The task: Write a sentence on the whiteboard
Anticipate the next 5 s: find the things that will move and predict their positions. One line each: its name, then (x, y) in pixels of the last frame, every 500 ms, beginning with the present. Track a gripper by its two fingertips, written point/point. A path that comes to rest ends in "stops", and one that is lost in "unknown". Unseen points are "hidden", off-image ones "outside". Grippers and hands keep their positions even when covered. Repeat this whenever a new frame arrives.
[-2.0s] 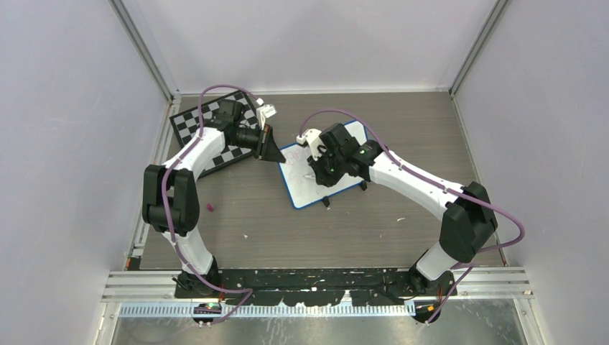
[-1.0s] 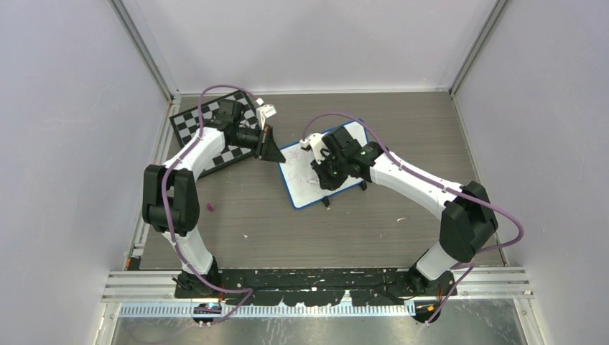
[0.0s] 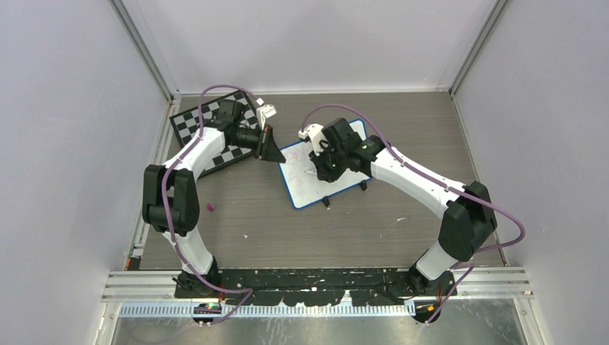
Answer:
white marker pen: (319, 174) (319, 175) (323, 174) (322, 178) (326, 176) (325, 173) (324, 177) (327, 180) (327, 171) (328, 175) (331, 179)
robot's right gripper: (321, 177)/(322, 175) (321, 177)/(322, 176) (325, 177)/(326, 175) (324, 180)/(326, 178) (330, 179)/(332, 177) (327, 173)/(328, 172) (327, 177)/(328, 175) (330, 185)/(331, 183) (329, 173)/(331, 171) (330, 175)/(332, 174) (333, 183)/(335, 182)

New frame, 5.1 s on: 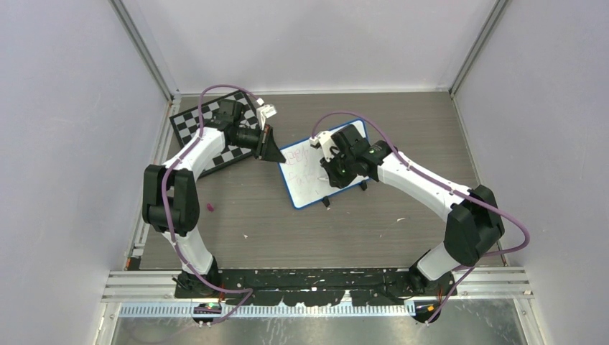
white marker pen: (331, 180) (330, 173) (335, 172) (340, 171) (342, 170) (343, 168) (341, 168) (339, 171) (341, 173) (342, 174) (344, 167)
robot's right gripper: (333, 183)/(335, 181) (332, 174)/(334, 172) (335, 179)/(337, 178) (337, 182)/(339, 180) (344, 173)/(345, 172) (345, 171)/(346, 170) (341, 171)/(342, 170) (342, 174)/(344, 172) (346, 177)/(348, 175) (343, 177)/(345, 175) (346, 171)/(348, 169)

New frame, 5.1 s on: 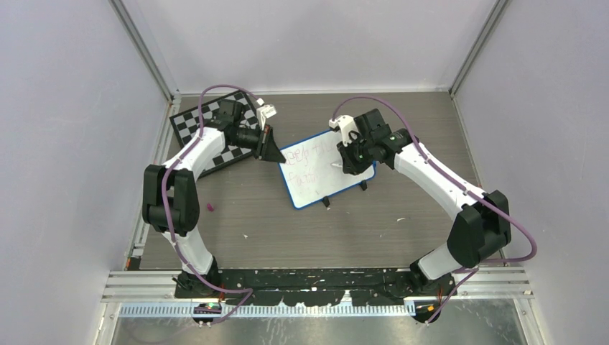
white marker pen: (344, 167) (344, 167) (345, 165) (346, 163) (347, 165) (350, 168) (351, 164) (353, 167) (355, 169) (356, 163) (359, 162)
robot's right gripper: (346, 170)/(348, 169) (346, 170)/(348, 168) (352, 168)/(354, 166) (348, 164)/(350, 163) (349, 170)/(350, 168) (352, 173)/(353, 171) (352, 166)/(353, 165) (355, 167)/(357, 166) (356, 173)/(358, 171) (358, 166)/(360, 164) (360, 164)/(361, 163)

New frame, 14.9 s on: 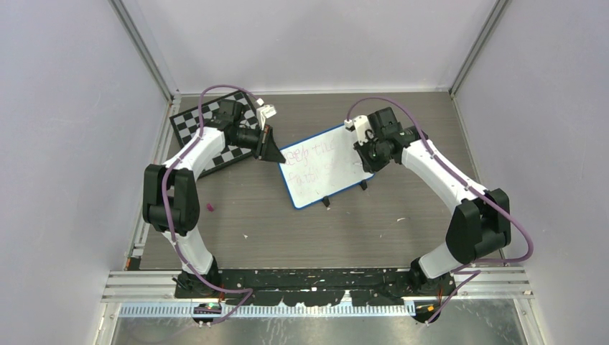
white marker pen: (365, 166) (376, 162) (378, 160) (377, 157) (371, 162) (362, 173) (359, 177) (359, 175) (360, 173) (356, 160) (337, 166)
robot's left gripper: (285, 160)/(286, 160) (285, 160)/(286, 160) (285, 160)/(286, 160) (284, 159)/(286, 161) (273, 136)/(283, 143) (205, 156)/(218, 159) (201, 195)/(215, 202) (203, 195)/(215, 204) (207, 205)/(213, 208) (219, 179)/(220, 180) (263, 156)/(264, 157)
robot's right gripper: (366, 169)/(368, 168) (375, 163)/(377, 162) (377, 167)/(379, 165) (377, 168)/(379, 167) (374, 165)/(376, 163) (364, 181)/(365, 180) (361, 186)/(363, 185) (362, 186)/(363, 185) (363, 185)/(365, 184) (359, 165)/(360, 163) (342, 161)/(343, 160)

